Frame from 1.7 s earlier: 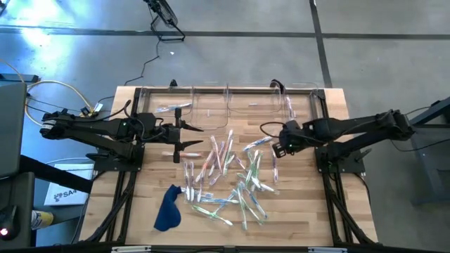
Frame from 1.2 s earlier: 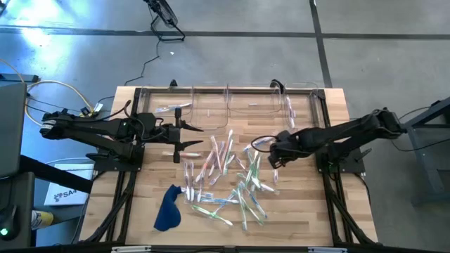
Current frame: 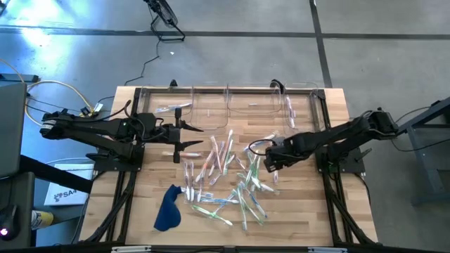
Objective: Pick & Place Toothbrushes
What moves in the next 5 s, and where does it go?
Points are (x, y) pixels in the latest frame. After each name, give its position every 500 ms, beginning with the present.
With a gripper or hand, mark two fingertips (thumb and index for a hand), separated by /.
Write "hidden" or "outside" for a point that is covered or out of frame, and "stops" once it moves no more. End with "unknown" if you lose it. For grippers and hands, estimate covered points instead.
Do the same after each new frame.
purple wrapped toothbrush: (275, 163) (275, 163) (275, 163) (275, 163) (276, 163) (278, 162) (279, 161) (279, 160) (277, 157) (275, 152) (273, 143)
robot's right gripper: (277, 165)/(282, 163) (274, 166)/(280, 164) (273, 166)/(278, 165) (272, 167)/(278, 166) (275, 165)/(281, 164) (278, 164)/(284, 163) (283, 163)/(283, 163) (284, 164)/(284, 163) (286, 162)/(286, 162) (280, 159)/(280, 159) (275, 150)/(275, 150)

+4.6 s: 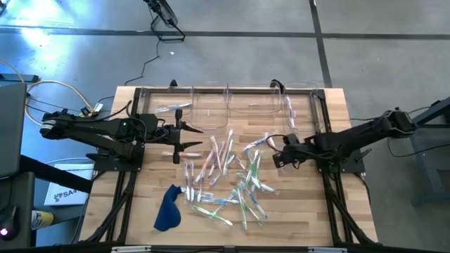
purple wrapped toothbrush: (275, 151) (272, 141) (281, 115) (289, 111) (292, 110) (294, 110) (294, 111) (296, 112) stops
robot's right gripper: (278, 157)/(278, 157) (273, 146)/(273, 146) (283, 123)/(283, 123) (294, 109)/(294, 109) (298, 113)/(298, 113) (299, 115)/(299, 115) (298, 114)/(298, 114) (296, 114)/(300, 113) (296, 112)/(298, 111) (278, 110)/(278, 110) (270, 132)/(270, 132)

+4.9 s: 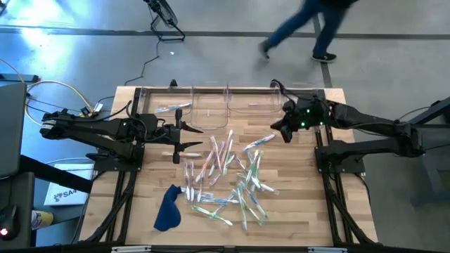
robot's left gripper: (204, 133)/(203, 142) (204, 133)/(203, 142) (204, 135)/(203, 143) (204, 138)/(203, 147) (191, 143)/(190, 151) (186, 146)/(184, 154) (186, 152)/(184, 158) (183, 149)/(182, 153) (178, 149)/(177, 153) (177, 150)/(175, 158) (177, 151)/(175, 159)
robot's right gripper: (270, 129)/(270, 129) (269, 146)/(269, 146) (268, 148)/(268, 148) (265, 146)/(265, 146) (265, 142)/(265, 141) (264, 142)/(264, 142) (262, 145)/(262, 144) (262, 151)/(262, 151) stops

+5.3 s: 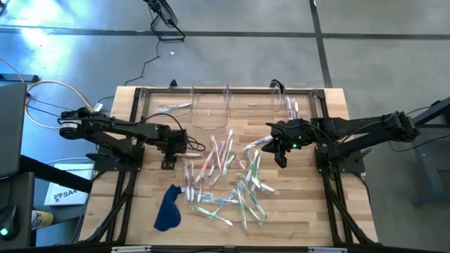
orange wrapped toothbrush: (181, 154) (181, 154) (181, 154) (181, 154) (189, 143) (208, 126) (216, 113) (224, 110) (224, 110) (231, 113) (232, 112)
robot's left gripper: (176, 151)/(175, 159) (177, 152)/(176, 157) (177, 154)/(176, 156) (176, 155)/(176, 156) (181, 145)/(181, 145) (206, 125)/(206, 125) (220, 112)/(220, 112) (226, 111)/(226, 111) (226, 111)/(226, 111) (232, 115)/(232, 115) (232, 115)/(232, 115)
robot's right gripper: (262, 149)/(262, 149) (262, 149)/(262, 149) (262, 149)/(262, 149) (262, 149)/(262, 149) (262, 149)/(262, 149) (257, 146)/(257, 146) (251, 119)/(251, 118) (239, 115)/(240, 110) (232, 117)/(234, 109) (232, 115)/(234, 107) (233, 112)/(233, 110)

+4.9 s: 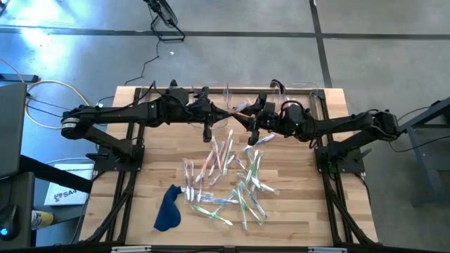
orange wrapped toothbrush: (232, 112) (234, 111) (234, 112) (240, 108) (250, 94) (261, 96) (259, 100) (257, 104) stops
human hand: outside outside outside outside outside outside (285, 249)/(289, 241) (283, 246)/(287, 239) (281, 240)/(288, 235) (282, 242)/(288, 237) outside
robot's left gripper: (232, 115)/(232, 115) (232, 115)/(232, 115) (231, 109)/(231, 116) (214, 96)/(215, 108) (209, 96)/(211, 107) stops
robot's right gripper: (233, 113)/(234, 109) (233, 112)/(233, 111) (233, 112)/(233, 111) (239, 107)/(239, 106) (247, 92)/(248, 91) (252, 92)/(253, 91) (258, 92)/(259, 91) (257, 99)/(258, 98) (256, 102)/(258, 97) (253, 94)/(255, 89) (245, 99)/(245, 97)

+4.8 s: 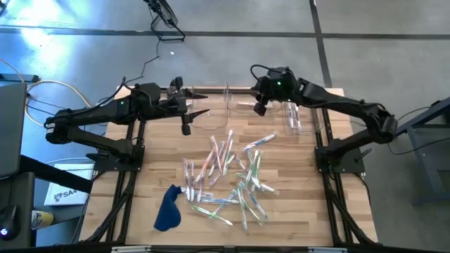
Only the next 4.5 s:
robot's left gripper: (209, 98)/(210, 109) (207, 97)/(209, 108) (211, 102)/(213, 113) (213, 100)/(215, 111) (215, 105)/(216, 116) (214, 113)/(214, 123) (215, 125)/(215, 136) (214, 127)/(214, 139) (214, 130)/(214, 141) (215, 133)/(214, 145)
robot's right gripper: (249, 94)/(251, 91) (241, 107)/(241, 107) (247, 112)/(247, 112) (266, 113)/(266, 113) (266, 117)/(266, 117) (263, 139)/(263, 139) (261, 145)/(261, 145) (261, 147)/(261, 147) (260, 149)/(260, 149) (259, 144)/(259, 144)

